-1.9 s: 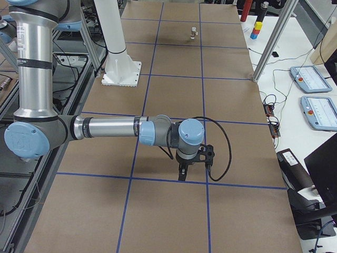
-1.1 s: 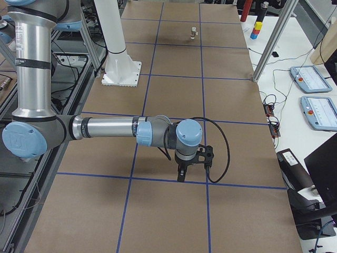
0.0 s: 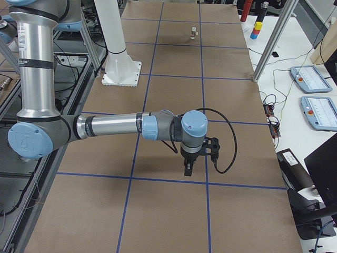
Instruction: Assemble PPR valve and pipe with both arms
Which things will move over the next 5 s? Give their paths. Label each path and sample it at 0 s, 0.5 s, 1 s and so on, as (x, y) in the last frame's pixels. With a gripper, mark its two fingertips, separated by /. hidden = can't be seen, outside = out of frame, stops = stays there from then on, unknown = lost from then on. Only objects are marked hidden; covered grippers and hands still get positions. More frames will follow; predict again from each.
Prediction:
white PPR valve: (194, 33) (194, 33) (194, 33) (194, 33) (194, 33) (194, 33) (192, 31) (191, 30) (192, 35) (195, 49) (198, 63)
robot's left gripper: (200, 0)/(198, 5) (199, 14)/(197, 18) (197, 21)/(195, 26) (195, 25)/(193, 30) (195, 28)/(194, 34) (195, 29)/(193, 34) (193, 31)/(192, 34) (189, 28)/(189, 30) (191, 31)/(191, 34) (193, 49)/(194, 52) (197, 61)/(198, 65)
robot's right gripper: (189, 154)/(187, 172) (187, 156)/(186, 175) (188, 156)/(187, 175) (188, 156)/(188, 174) (188, 156)/(188, 174) (188, 157)/(188, 175) (188, 157)/(188, 175) (189, 156)/(188, 174) (194, 147)/(194, 164) (194, 145)/(194, 162) (194, 144)/(195, 161)

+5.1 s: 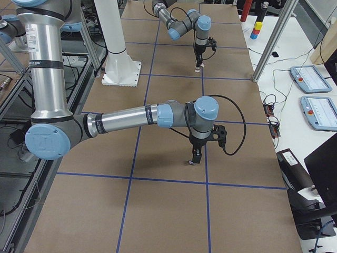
white PPR valve: (199, 66) (197, 68) (195, 70) (194, 72) stops
robot's left gripper: (197, 63)/(198, 67) (196, 66)/(196, 70) (194, 67)/(194, 72) (193, 69)/(193, 73) (193, 69)/(193, 73) (193, 69)/(193, 73) (193, 69)/(193, 74) (193, 66)/(193, 74) (195, 62)/(195, 70) (197, 45)/(197, 52) (197, 37)/(195, 43)
robot's right gripper: (194, 144)/(195, 161) (194, 143)/(195, 160) (194, 143)/(195, 160) (194, 143)/(194, 161) (194, 144)/(194, 161) (194, 144)/(194, 161) (194, 144)/(194, 162) (194, 144)/(194, 162) (196, 143)/(196, 160) (195, 138)/(198, 154) (195, 144)/(199, 160)

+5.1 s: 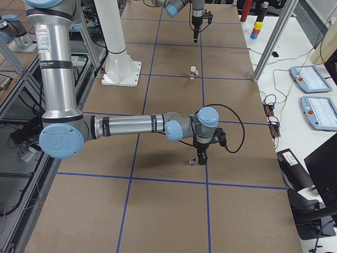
robot's right gripper: (196, 147)/(200, 162) (196, 150)/(200, 165) (194, 150)/(197, 165) (192, 151)/(195, 164) (191, 153)/(194, 166) (191, 155)/(194, 167) (191, 157)/(193, 167) (191, 158)/(193, 167) stops

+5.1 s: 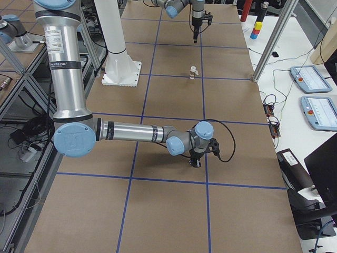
small metal pipe fitting: (192, 162) (202, 144) (212, 127) (216, 103) (208, 79) (199, 62) (194, 61) (192, 63) stops
robot's left gripper: (196, 37)/(195, 44) (196, 37)/(195, 44) (197, 36)/(195, 43) (202, 31)/(199, 37) (204, 24)/(201, 31) (203, 23)/(200, 30) (205, 26)/(202, 32) stops
robot's right gripper: (192, 160)/(194, 165) (197, 159)/(198, 164) (216, 137)/(217, 142) (217, 102)/(217, 106) (209, 72)/(208, 75) (200, 60)/(199, 63) (196, 59)/(194, 62) (193, 61)/(193, 63) (194, 63)/(193, 66) stops

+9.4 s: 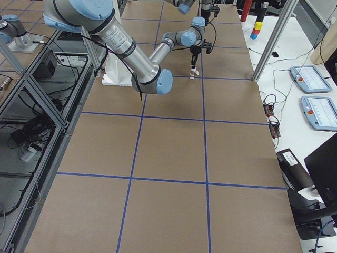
robot's left gripper: (206, 27)/(203, 33) (206, 27)/(203, 33) (206, 27)/(203, 33) (206, 23)/(203, 28) (206, 7)/(203, 12) outside/(199, 3) outside outside/(193, 0) stops
robot's right gripper: (194, 66)/(193, 69) (194, 64)/(193, 70) (195, 62)/(193, 69) (198, 55)/(197, 63) (204, 74)/(206, 84) (209, 111)/(211, 124) (207, 138)/(211, 154) (201, 152)/(204, 169) (196, 161)/(198, 178) (192, 163)/(193, 181) (192, 163)/(193, 181)

